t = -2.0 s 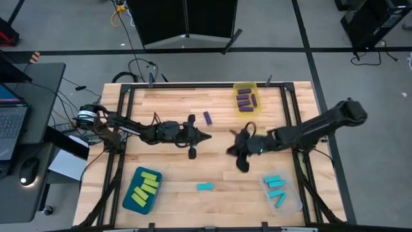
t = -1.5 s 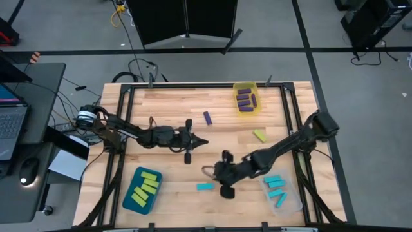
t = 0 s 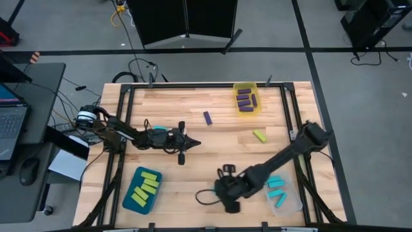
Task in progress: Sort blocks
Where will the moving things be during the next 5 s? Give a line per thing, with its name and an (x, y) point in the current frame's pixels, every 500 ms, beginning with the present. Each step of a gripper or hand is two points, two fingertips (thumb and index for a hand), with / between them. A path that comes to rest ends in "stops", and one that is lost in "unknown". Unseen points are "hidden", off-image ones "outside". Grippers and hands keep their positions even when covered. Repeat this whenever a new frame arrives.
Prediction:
lime green block: (259, 135) (259, 135) (259, 135) (259, 135) (259, 135) (259, 135) (259, 135) (259, 135) hidden (213, 143) (210, 146)
robot's left gripper: (201, 143)/(201, 143) (201, 144)/(201, 144) (201, 143)/(201, 143) (201, 145)/(201, 145) (201, 144)/(201, 144) (201, 144)/(201, 144) (201, 144)/(201, 144) (201, 144)/(201, 144) (201, 144)/(201, 145) (205, 148)/(205, 153) (211, 145)/(210, 155)
robot's right gripper: (221, 194)/(220, 188) (276, 191)/(275, 186) (282, 195)/(281, 190) (280, 198)/(280, 189) (273, 171)/(278, 162) (256, 141)/(262, 135) (254, 136)/(260, 129) (253, 138)/(256, 134) (225, 137)/(227, 133) (210, 147)/(210, 142) (209, 150)/(209, 144)

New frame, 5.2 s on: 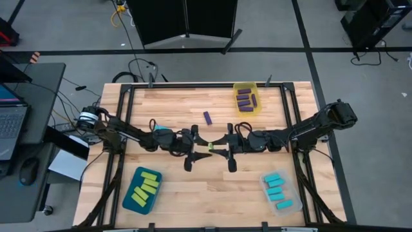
lime green block: (210, 146) (210, 145) hidden hidden hidden hidden hidden hidden (147, 186) stops
robot's left gripper: (213, 146)/(212, 155) (216, 145)/(216, 153) (214, 148)/(213, 153) (182, 160)/(181, 165) (149, 182)/(149, 187) (146, 181)/(146, 186) (146, 184)/(145, 191) (175, 178)/(174, 178) (190, 164)/(190, 164) (191, 158)/(191, 158) (191, 158)/(191, 158)
robot's right gripper: (209, 149)/(209, 144) (209, 148)/(209, 143) (210, 147)/(211, 137) (217, 137)/(219, 128) (217, 135)/(218, 130) (217, 134)/(218, 130) (218, 132)/(219, 128) (211, 130)/(214, 125) (203, 120)/(208, 113) (204, 119)/(210, 113) (206, 119)/(211, 115)

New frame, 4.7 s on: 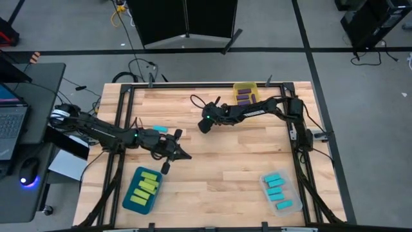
robot's left gripper: (191, 158)/(191, 158) (191, 158)/(191, 158) (191, 158)/(191, 159) (191, 159)/(191, 159) (191, 160)/(191, 160) (191, 160)/(191, 160) (189, 158)/(189, 158) (175, 143)/(175, 143) (164, 131)/(163, 132) (159, 123)/(159, 129) (160, 127)/(159, 132)
robot's right gripper: (205, 120)/(211, 115) (206, 121)/(209, 118) (227, 112)/(229, 107) (244, 106)/(245, 102) (245, 109)/(246, 105) (244, 107)/(246, 101) (234, 107)/(234, 105) (218, 134)/(218, 133) (218, 140)/(218, 139) stops

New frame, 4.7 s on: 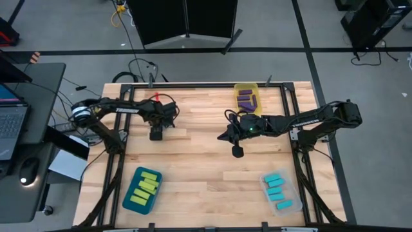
cyan block: hidden hidden (178, 134) (202, 136) (212, 140) (216, 142) (217, 143) (220, 142) (233, 146) hidden hidden
robot's left gripper: (158, 122)/(158, 129) (160, 130)/(160, 134) (174, 136)/(173, 139) (207, 138)/(207, 142) (214, 142)/(213, 146) (219, 144)/(219, 148) (220, 145)/(219, 149) (220, 145)/(220, 150) (220, 146)/(218, 154) (220, 139)/(219, 147) (220, 133)/(220, 140)
robot's right gripper: (218, 139)/(218, 139) (219, 144)/(219, 144) (222, 149)/(222, 149) (221, 141)/(222, 140) (216, 147)/(217, 139) (215, 144)/(216, 136) (215, 144)/(215, 139) (216, 144)/(216, 140) (227, 142)/(228, 137) (255, 172)/(256, 167) (273, 186)/(274, 181)

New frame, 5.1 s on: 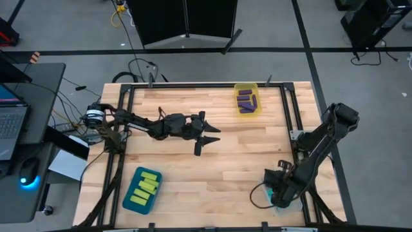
robot's left gripper: (220, 131)/(220, 139) (220, 131)/(219, 138) (220, 130)/(219, 138) (220, 131)/(219, 137) (220, 130)/(219, 135) (218, 130)/(218, 131) (210, 123)/(210, 124) (202, 119)/(202, 119) (198, 121)/(198, 121) (183, 125)/(183, 126) (179, 125)/(179, 126)
robot's right gripper: (274, 188)/(275, 183) (276, 189)/(276, 184) (278, 189)/(279, 181) (277, 174)/(277, 173) (247, 150)/(247, 150) (227, 126)/(227, 126) (231, 120)/(231, 120) (238, 120)/(238, 120) (243, 123)/(243, 123) (249, 122)/(249, 122) (250, 121)/(250, 121)

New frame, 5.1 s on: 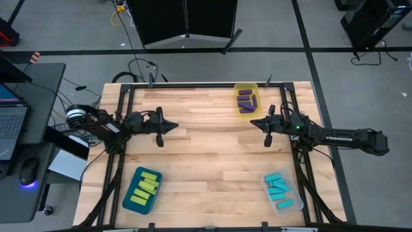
human hand: outside outside outside outside outside outside outside (22, 230)/(14, 211) (36, 189)/(19, 172) (34, 185)/(24, 168) (35, 183)/(25, 167)
robot's left gripper: (179, 125)/(179, 125) (176, 123)/(176, 123) (171, 118)/(171, 119) (164, 115)/(164, 115) (157, 115)/(157, 115) stops
robot's right gripper: (250, 121)/(250, 121) (252, 122)/(252, 122) (253, 121)/(253, 121) (255, 120)/(255, 119) (257, 118)/(257, 118) (258, 113)/(259, 113) stops

